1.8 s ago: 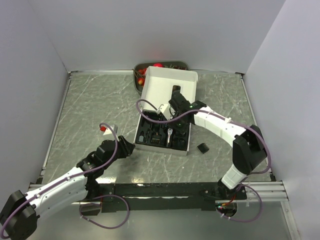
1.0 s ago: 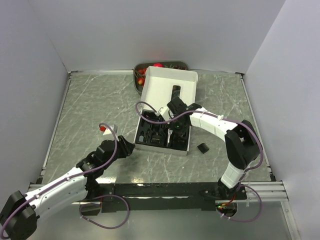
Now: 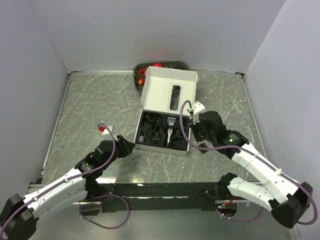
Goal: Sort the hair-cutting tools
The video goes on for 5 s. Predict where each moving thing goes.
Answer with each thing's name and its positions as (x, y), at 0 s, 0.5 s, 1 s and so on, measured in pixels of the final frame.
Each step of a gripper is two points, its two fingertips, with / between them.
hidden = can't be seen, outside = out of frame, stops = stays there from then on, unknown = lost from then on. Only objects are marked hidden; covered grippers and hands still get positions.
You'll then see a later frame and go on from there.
black clipper comb guard: (203, 148) hidden hidden hidden (205, 148) (209, 146) (210, 146) (210, 146) (210, 146) hidden hidden
robot's right gripper: (192, 130)/(192, 130) (200, 149)/(200, 149) (200, 151)/(200, 151) (200, 149)/(200, 149) (201, 147)/(201, 147) (208, 139)/(208, 139) (211, 135)/(211, 135) (212, 120)/(216, 121) (205, 128)/(218, 124) (209, 149)/(216, 137) (207, 152)/(212, 138)

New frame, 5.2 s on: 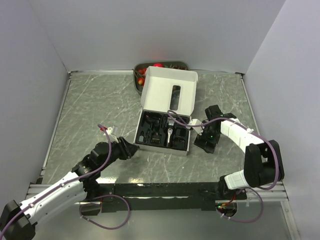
robot's left gripper: (135, 146)/(139, 146) (134, 146)/(139, 146) (134, 146)/(138, 146) (134, 146)/(138, 146) (134, 146)/(138, 146) (134, 146)/(138, 146) (132, 145)/(136, 145) (129, 145)/(134, 144) stops
robot's right gripper: (207, 152)/(211, 138) (206, 151)/(211, 138) (207, 152)/(212, 138) (208, 153)/(213, 141) (209, 150)/(212, 143) (206, 141)/(209, 133) (195, 137)/(197, 128) (184, 141)/(186, 132) (180, 143)/(183, 135) (179, 146)/(181, 137) (179, 147)/(181, 138)

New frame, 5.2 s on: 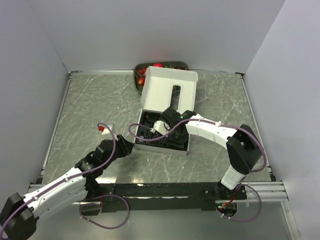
robot's left gripper: (128, 144)/(133, 144) (128, 144)/(133, 144) (128, 144)/(133, 144) (128, 144)/(133, 144) (128, 144)/(133, 143) (127, 144)/(132, 144) (127, 144)/(132, 143) (127, 144)/(132, 143) (127, 144)/(132, 143) (128, 127)/(135, 125) (114, 106)/(116, 105)
robot's right gripper: (179, 147)/(181, 138) (180, 149)/(182, 140) (179, 153)/(182, 137) (175, 140)/(181, 124) (176, 118)/(191, 110) (180, 139)/(180, 139) (178, 142)/(178, 142) (181, 146)/(181, 146) (183, 145)/(183, 145) (195, 128)/(195, 128) (216, 113)/(216, 113)

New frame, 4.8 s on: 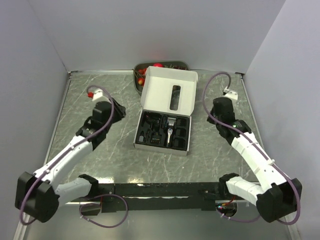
white hair clipper box with hinged lid: (166, 111) (166, 111) (166, 111) (166, 111) (165, 113) (164, 118) (163, 125) (162, 128) stops
robot's left gripper: (119, 110)/(124, 108) (121, 105)/(121, 105) (134, 95)/(134, 95) (144, 95)/(144, 95) (146, 102)/(146, 102) (145, 94)/(145, 94) (144, 102)/(144, 102) (137, 105)/(137, 105) (128, 111)/(128, 111) (130, 116)/(130, 116) (130, 118)/(130, 118)
robot's right gripper: (212, 115)/(212, 115) (213, 114)/(213, 114) (204, 104)/(204, 104) (193, 101)/(193, 101) (186, 100)/(186, 100) (180, 102)/(180, 102) (179, 107)/(179, 107) (187, 111)/(187, 111) (194, 118)/(194, 118) (189, 120)/(189, 120) (188, 123)/(188, 123)

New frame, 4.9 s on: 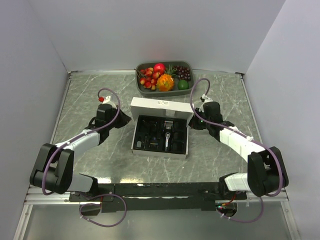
white hair clipper box with hinged lid: (162, 128) (162, 128) (161, 131) (160, 136) (159, 136) (160, 137) (160, 139) stops
robot's left gripper: (130, 118)/(130, 118) (133, 116)/(133, 116) (136, 118)/(136, 118) (135, 122)/(135, 122) (125, 126)/(125, 126) (141, 129)/(141, 129) (142, 137)/(142, 137) (130, 135)/(130, 135) (123, 143)/(124, 143) (122, 138)/(123, 137) (132, 134)/(133, 133)
robot's right gripper: (188, 123)/(188, 123) (188, 123)/(188, 123) (188, 123)/(188, 123) (188, 128)/(188, 128) (193, 127)/(193, 127) (186, 132)/(186, 132) (184, 140)/(184, 140) (192, 144)/(192, 144) (196, 152)/(196, 152) (194, 147)/(194, 147) (187, 144)/(187, 144)

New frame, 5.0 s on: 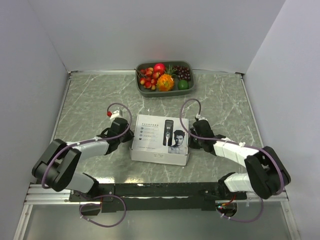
white hair clipper box with hinged lid: (161, 140) (161, 133) (162, 129) stops
robot's left gripper: (133, 133)/(133, 133) (134, 128)/(135, 128) (135, 125)/(135, 124) (127, 127)/(131, 125) (124, 134)/(129, 132) (128, 136)/(133, 134) (128, 137)/(132, 135) (129, 141)/(134, 139) (129, 142)/(134, 141) (129, 145)/(134, 143) (130, 146)/(134, 144)
robot's right gripper: (187, 144)/(187, 144) (186, 134)/(186, 134) (187, 129)/(187, 129) (195, 126)/(200, 127) (194, 130)/(199, 131) (191, 132)/(196, 133) (189, 135)/(194, 135) (190, 139)/(194, 140) (189, 143)/(194, 144) (188, 147)/(193, 148) (188, 147)/(193, 148)

